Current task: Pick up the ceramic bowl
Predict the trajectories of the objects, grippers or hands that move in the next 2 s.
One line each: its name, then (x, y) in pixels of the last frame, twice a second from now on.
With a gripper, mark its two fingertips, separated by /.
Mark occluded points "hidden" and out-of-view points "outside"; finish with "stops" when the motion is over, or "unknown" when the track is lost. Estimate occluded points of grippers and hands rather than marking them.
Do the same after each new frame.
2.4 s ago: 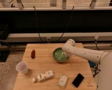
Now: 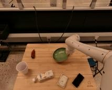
green ceramic bowl: (61, 55) (62, 54) (61, 51) (62, 50) (62, 50)
robot's right gripper: (69, 56)/(68, 56) (70, 54)/(69, 54) (70, 52)/(69, 52) (70, 50)/(69, 50) (70, 50)/(69, 50)

